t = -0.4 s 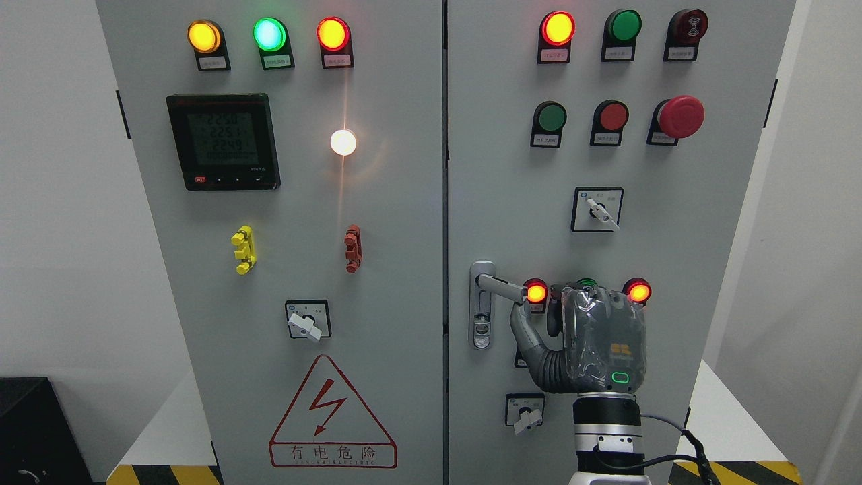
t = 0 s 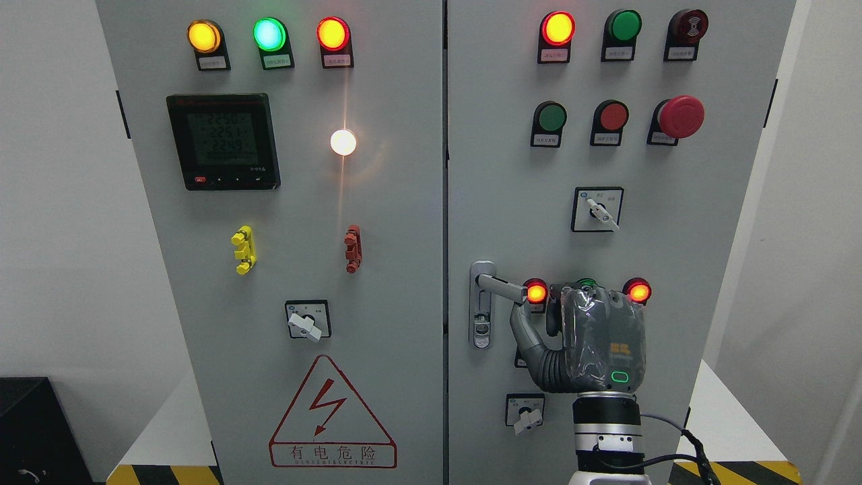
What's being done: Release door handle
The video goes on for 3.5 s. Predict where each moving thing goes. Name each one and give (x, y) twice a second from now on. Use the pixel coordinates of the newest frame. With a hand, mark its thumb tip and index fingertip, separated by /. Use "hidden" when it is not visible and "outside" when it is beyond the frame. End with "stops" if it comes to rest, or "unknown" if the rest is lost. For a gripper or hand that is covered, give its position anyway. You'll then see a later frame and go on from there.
grey five-fingered robot hand: (520, 302)/(552, 331) (516, 306)/(550, 336) (513, 310)/(547, 340) (508, 321)/(544, 344) (510, 340)/(542, 340) (527, 368)/(555, 324) (563, 393)/(599, 305) (585, 400)/(633, 300)

